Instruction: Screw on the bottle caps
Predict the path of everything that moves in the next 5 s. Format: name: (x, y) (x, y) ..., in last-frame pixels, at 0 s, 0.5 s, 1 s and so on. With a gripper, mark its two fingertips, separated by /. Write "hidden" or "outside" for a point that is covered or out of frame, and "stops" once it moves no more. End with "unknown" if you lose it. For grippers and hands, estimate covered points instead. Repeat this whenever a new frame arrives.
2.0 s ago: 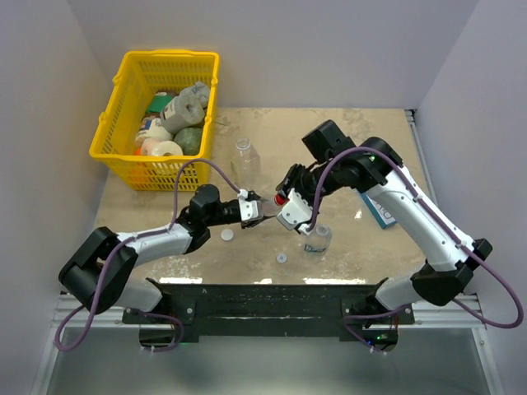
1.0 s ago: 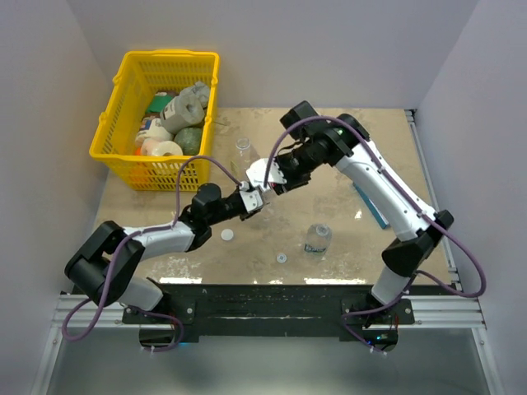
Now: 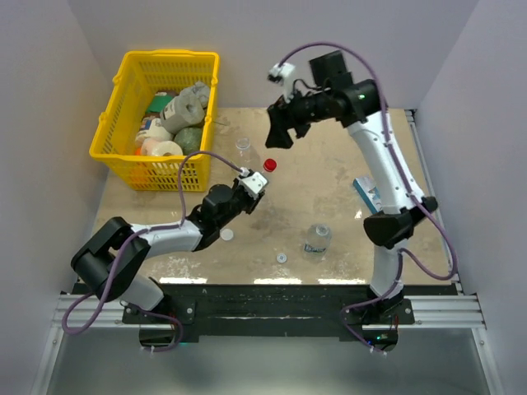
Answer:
red bottle cap: (270, 165) (286, 188) (289, 197) (288, 196) hidden (279, 178) (276, 163) (282, 171) (288, 181) (293, 191) (293, 191)
clear bottle with red label: (259, 187) (268, 202) (268, 206) (268, 205) (266, 202) (265, 196) (265, 185) (267, 190) (270, 196) (272, 202) (273, 202)
robot's left gripper: (257, 182)/(264, 189) (274, 202)/(276, 213) (277, 209)/(277, 220) (278, 207)/(278, 218) (273, 201)/(275, 211) (263, 195)/(269, 203) (266, 184)/(272, 191) (273, 192)/(278, 201) (282, 201)/(283, 211) stops
robot's right gripper: (267, 144)/(279, 129) (302, 178)/(298, 154) (297, 199)/(283, 184) (295, 201)/(286, 193) (288, 192)/(282, 183) (279, 179)/(281, 172) (275, 161)/(281, 154) (297, 172)/(300, 146) (301, 192)/(291, 175) (302, 194)/(292, 182) (301, 196)/(291, 186)

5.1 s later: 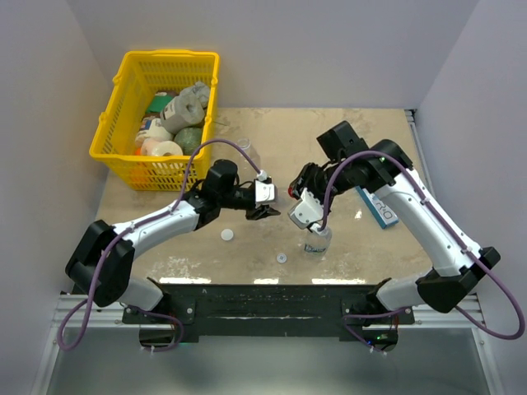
red bottle cap: (293, 191) hidden (280, 164) (277, 157) (283, 151) (292, 143) (299, 139) hidden hidden hidden hidden
clear bottle with red label: (273, 202) (270, 201) (268, 186) (268, 184) (275, 176) (286, 167) (302, 160) (324, 156) (331, 155) stops
robot's left gripper: (280, 201)/(281, 212) (277, 198)/(279, 208) (270, 187)/(275, 196) (273, 187)/(279, 195) (275, 185)/(281, 193) (270, 175)/(286, 196) (260, 182)/(278, 203) stops
robot's right gripper: (301, 197)/(290, 187) (294, 191)/(287, 183) (281, 178)/(287, 161) (273, 168)/(282, 152) (270, 160)/(278, 148) (273, 152)/(277, 146) (307, 142)/(315, 136) (325, 140)/(334, 135) (325, 142)/(334, 138) (320, 146)/(341, 136) (317, 146)/(343, 134)

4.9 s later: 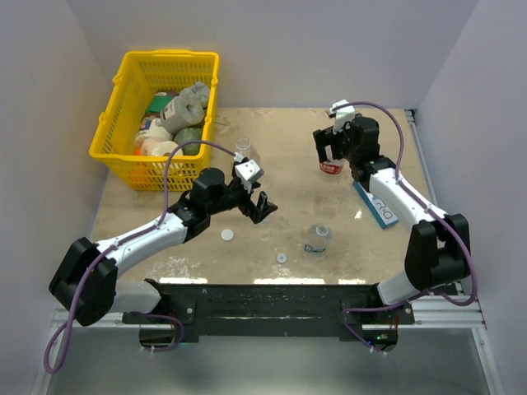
clear bottle with blue label: (317, 241) (317, 241) (317, 241) (317, 241) (316, 238) (302, 210) (291, 208) (285, 205) (256, 187) (223, 166) (203, 156)
robot's left gripper: (260, 185)/(277, 206) (260, 185)/(277, 206) (260, 190)/(271, 219) (254, 205)/(263, 233) (258, 205)/(266, 234) (285, 199)/(286, 230) (293, 197)/(294, 227) (294, 202)/(295, 224) (266, 189)/(272, 212) (219, 162)/(236, 178) (207, 154)/(225, 168)
robot's right gripper: (317, 147)/(343, 135) (323, 123)/(351, 112) (312, 189)/(320, 157) (319, 244)/(315, 218) (319, 233)/(319, 224) (312, 210)/(310, 200) (301, 206)/(299, 196) (296, 204)/(295, 189) (313, 207)/(310, 182) (291, 252)/(280, 245) (288, 260)/(274, 255)

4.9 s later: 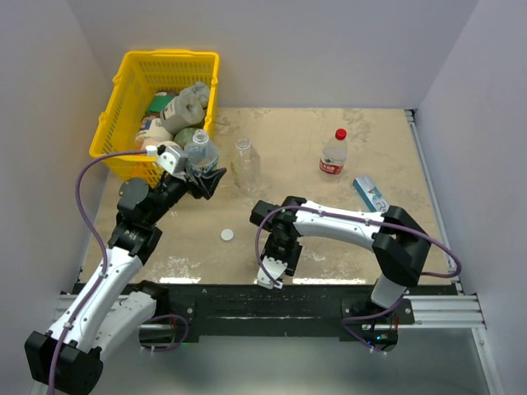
clear bottle with blue label: (203, 156) (204, 158) (206, 158) (207, 159) (208, 160) (209, 160) (212, 162) (225, 190) (250, 218) (254, 222) (254, 222)
robot's left gripper: (206, 154)/(225, 168) (210, 158)/(227, 171) (212, 159)/(229, 173) (214, 161)/(230, 175) (215, 161)/(231, 175) (216, 162)/(232, 176) (218, 165)/(233, 178) (232, 185)/(241, 205) (259, 219)/(261, 241) (260, 216)/(263, 237) (263, 214)/(265, 236)
robot's right gripper: (288, 260)/(274, 256) (289, 263)/(276, 258) (289, 263)/(278, 258) (290, 259)/(280, 254) (290, 260)/(280, 255) (287, 260)/(279, 255) (285, 260)/(278, 256) (293, 208)/(288, 199) (291, 213)/(288, 203) (281, 221)/(277, 211) (277, 219)/(272, 210)

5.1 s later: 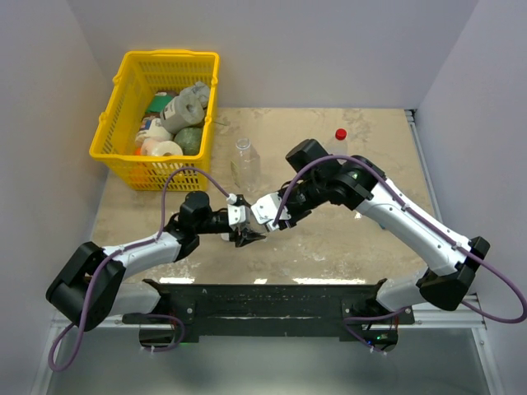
clear bottle with blue label: (254, 222) (254, 222) (254, 222) (254, 218) (254, 214) (253, 210) (251, 202) (256, 218) stops
white cap with blue print: hidden hidden hidden hidden hidden hidden (253, 184) (266, 207) (269, 215) stops
robot's left gripper: (263, 214)/(266, 236) (263, 214)/(265, 236) (262, 214)/(265, 236) (255, 209)/(261, 229) (250, 206)/(260, 224) (252, 203)/(265, 218) (258, 192)/(270, 209) (265, 208)/(268, 230) stops
robot's right gripper: (277, 218)/(272, 209) (276, 219)/(271, 210) (276, 219)/(271, 211) (273, 215)/(273, 206) (267, 207)/(270, 199) (260, 206)/(268, 185) (287, 206)/(294, 173) (283, 204)/(271, 176) (279, 218)/(262, 203) (275, 220)/(262, 210) (276, 219)/(265, 211)

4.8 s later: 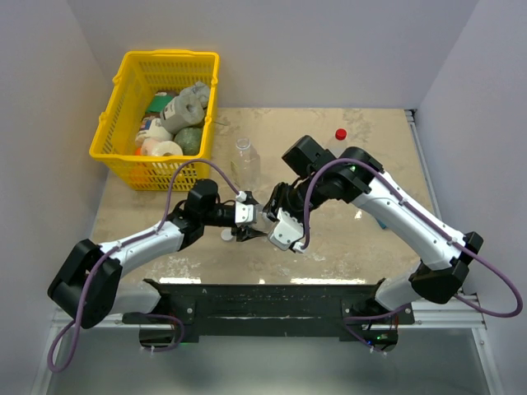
clear bottle with blue label: (258, 220) (258, 220) (258, 220) (254, 220) (252, 215) (251, 210) (252, 197) (255, 202) (261, 217) stops
white cap with blue print: (270, 214) (270, 214) hidden hidden hidden hidden hidden (260, 184) hidden (277, 211) (277, 211)
robot's left gripper: (268, 211)/(268, 233) (268, 211)/(268, 233) (266, 209)/(267, 230) (256, 208)/(261, 229) (248, 206)/(257, 224) (246, 201)/(258, 217) (252, 188)/(266, 203) (259, 195)/(269, 212) (272, 210)/(273, 231) stops
robot's right gripper: (276, 219)/(264, 211) (278, 220)/(266, 212) (274, 216)/(266, 210) (271, 221)/(266, 212) (268, 204)/(270, 197) (263, 194)/(267, 189) (254, 196)/(268, 179) (286, 196)/(289, 162) (287, 202)/(274, 183) (287, 214)/(273, 203) (286, 214)/(274, 206)

